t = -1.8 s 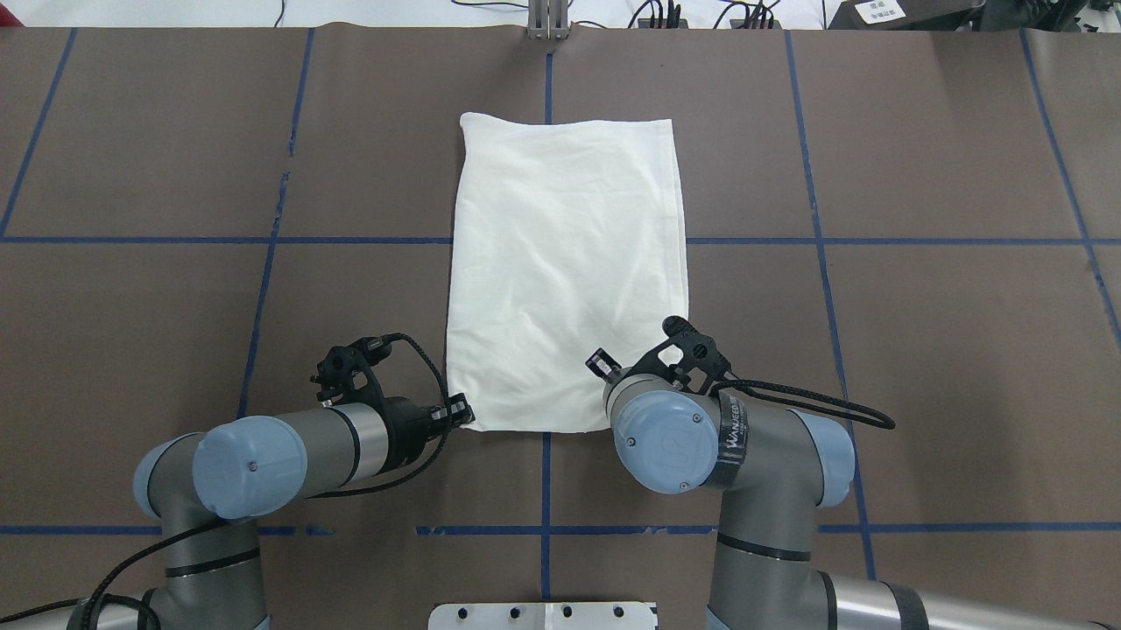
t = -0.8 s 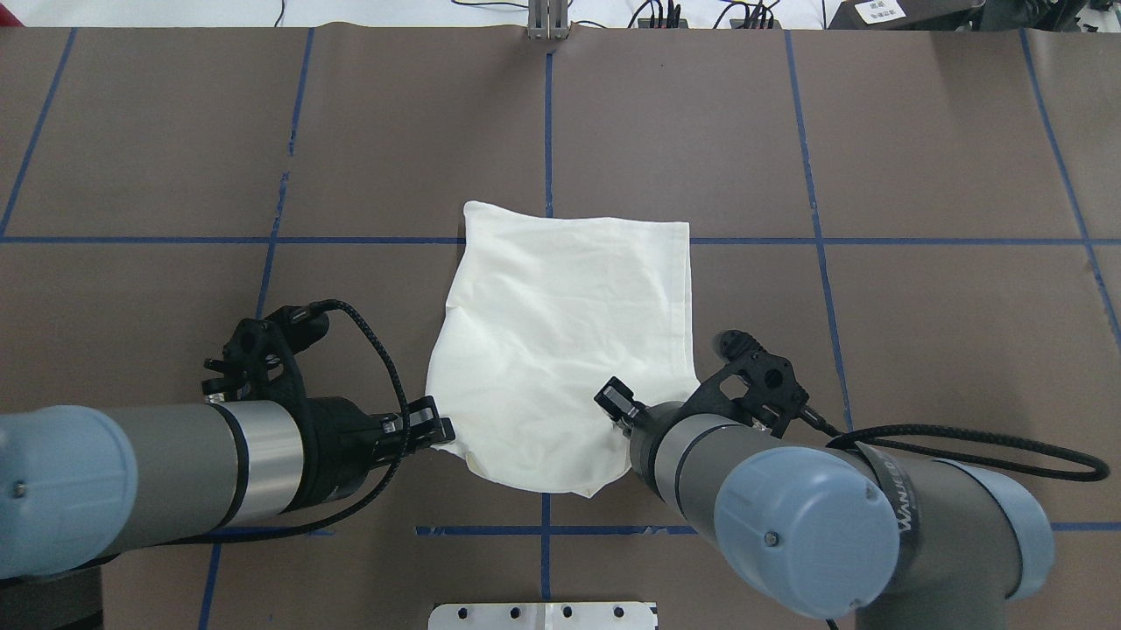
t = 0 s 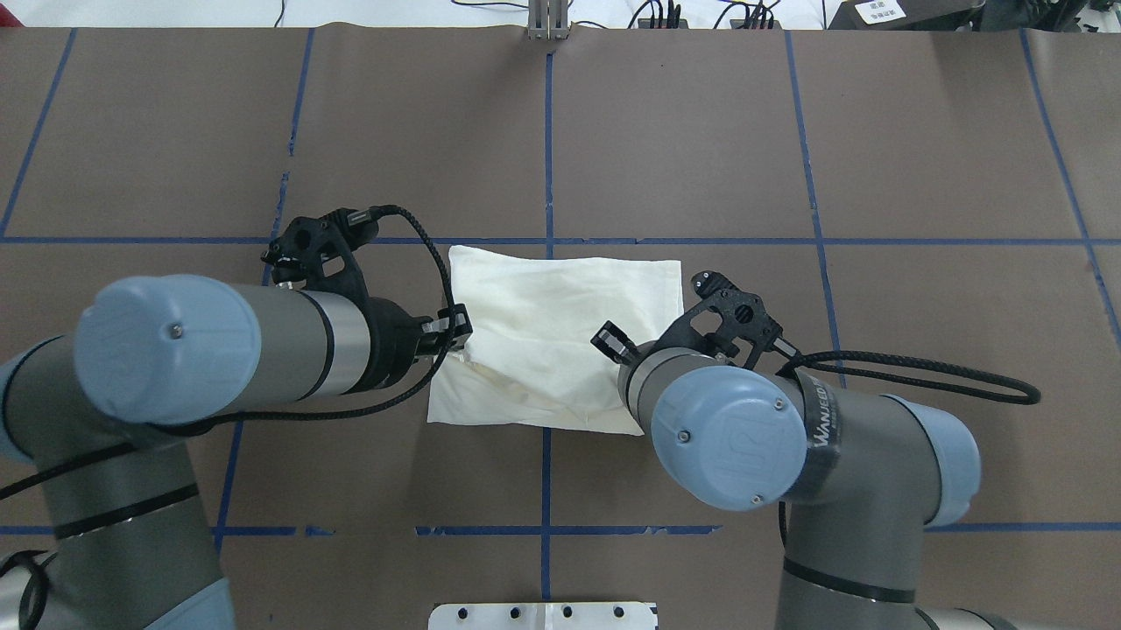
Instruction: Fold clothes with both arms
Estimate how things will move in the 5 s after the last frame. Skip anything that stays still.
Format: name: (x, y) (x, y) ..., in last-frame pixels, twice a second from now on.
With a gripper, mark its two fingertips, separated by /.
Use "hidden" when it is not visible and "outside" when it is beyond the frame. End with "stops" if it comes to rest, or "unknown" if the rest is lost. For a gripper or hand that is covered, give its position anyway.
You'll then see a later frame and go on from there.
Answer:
white cloth: (560, 341) (563, 337) (565, 333) (568, 328) (571, 322) (570, 319) stops
robot's left gripper: (453, 344)/(458, 342) (463, 266)/(468, 264) (471, 255)/(475, 254) (471, 259)/(476, 258) (463, 261)/(481, 257) (397, 253)/(463, 249) stops
robot's right gripper: (631, 362)/(636, 365) (620, 314)/(624, 317) (614, 291)/(618, 294) (622, 280)/(626, 283) (612, 259)/(628, 270) (564, 276)/(627, 298) (570, 306)/(634, 313) (608, 270)/(670, 272) (648, 190)/(708, 193) (610, 171)/(671, 179) (575, 214)/(631, 228)

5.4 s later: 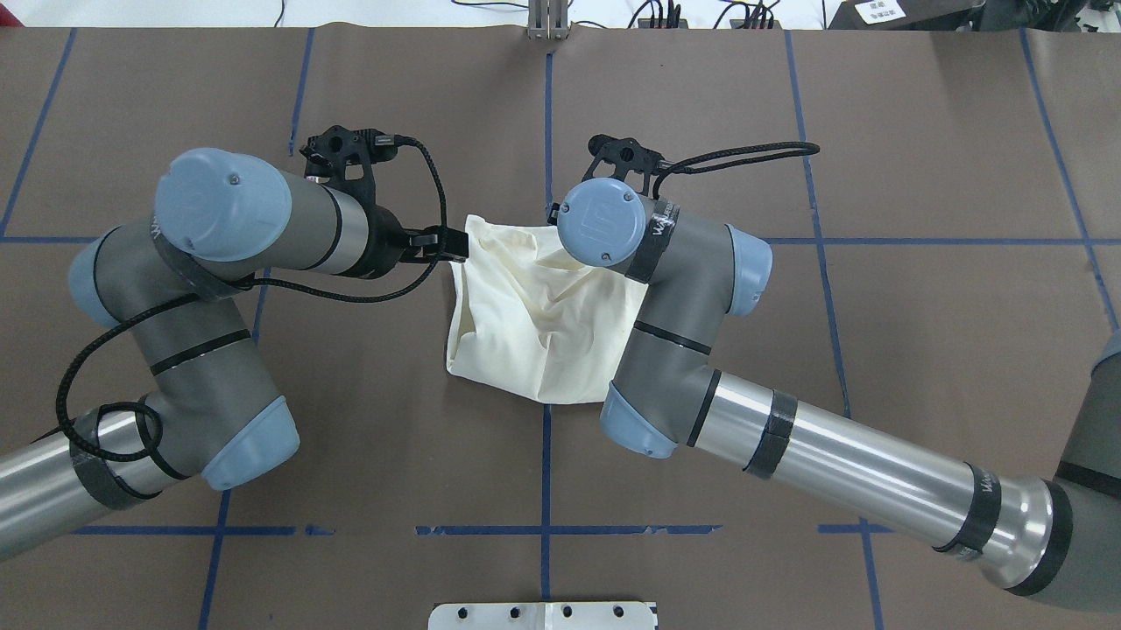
white cloth: (569, 310) (569, 310) (569, 310) (569, 310) (569, 310) (569, 311) (572, 308) (584, 295) (591, 287) stops
robot's left gripper: (397, 258)/(461, 253) (397, 258)/(461, 254) (397, 258)/(462, 254) (397, 259)/(462, 254) (396, 259)/(461, 255) (396, 259)/(461, 255) (396, 259)/(461, 255) (396, 259)/(461, 255) (400, 261)/(464, 256) (441, 283)/(497, 269) (476, 315)/(528, 290)
robot's right gripper: (586, 227)/(618, 238) (602, 234)/(602, 234) (628, 216)/(628, 216) (635, 205)/(635, 205) (592, 209)/(635, 223) (588, 235)/(633, 248) (621, 221)/(621, 221) (647, 203)/(647, 203) (653, 191)/(659, 193) (650, 144)/(701, 152) (659, 138)/(723, 145)

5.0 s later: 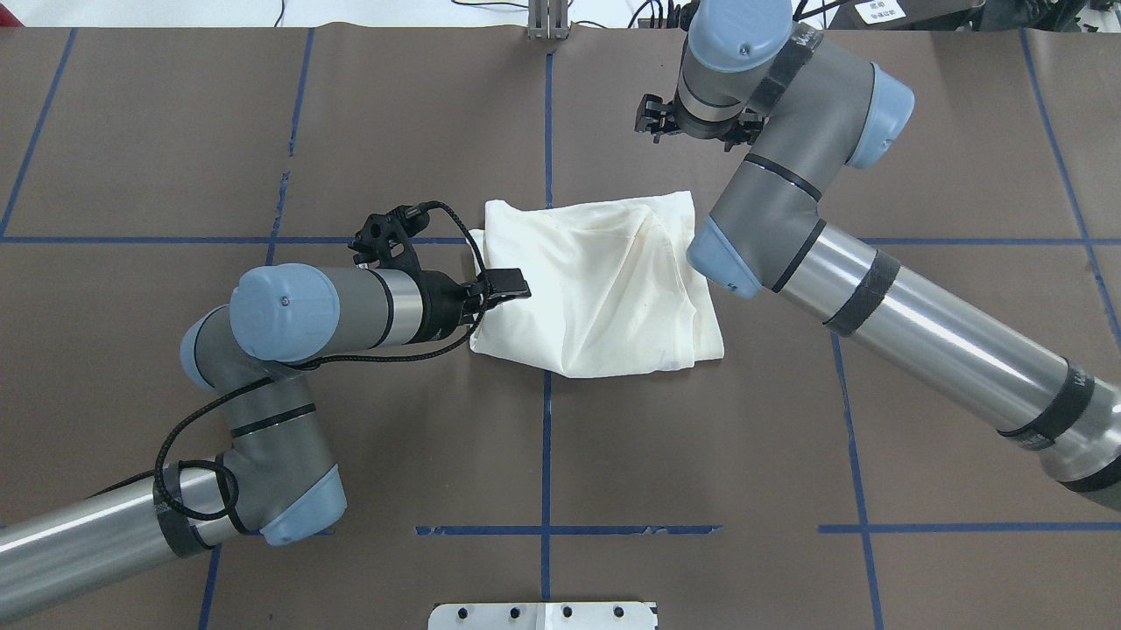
robot's left gripper: (475, 313)/(527, 289) (489, 322)/(538, 295) (470, 289)/(516, 257) (486, 299)/(534, 270) (499, 327)/(547, 306) (499, 351)/(533, 339) (513, 360)/(517, 359) (498, 370)/(501, 369) (489, 375)/(492, 375) (484, 377)/(498, 373) (462, 370)/(514, 354)

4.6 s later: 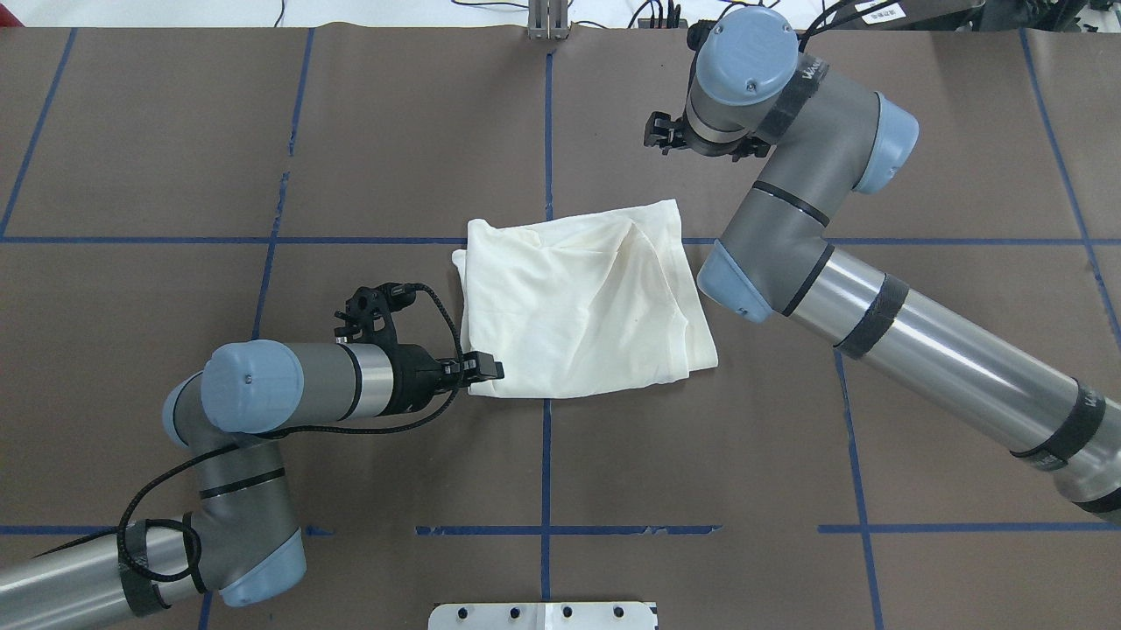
robot's left gripper: (480, 376)/(501, 370) (464, 370)/(517, 353) (487, 357)/(540, 337) (483, 368)/(535, 349) (482, 383)/(535, 366) (486, 365)/(540, 348) (456, 300)/(515, 283) (314, 200)/(384, 204) (69, 154)/(147, 186) outside outside
robot's right gripper: (667, 149)/(731, 155) (667, 151)/(731, 157) (667, 152)/(731, 158) (668, 153)/(731, 158) (667, 152)/(730, 158) (660, 151)/(724, 157) (671, 139)/(735, 146) (809, 99)/(881, 97) (1084, 111)/outside outside outside

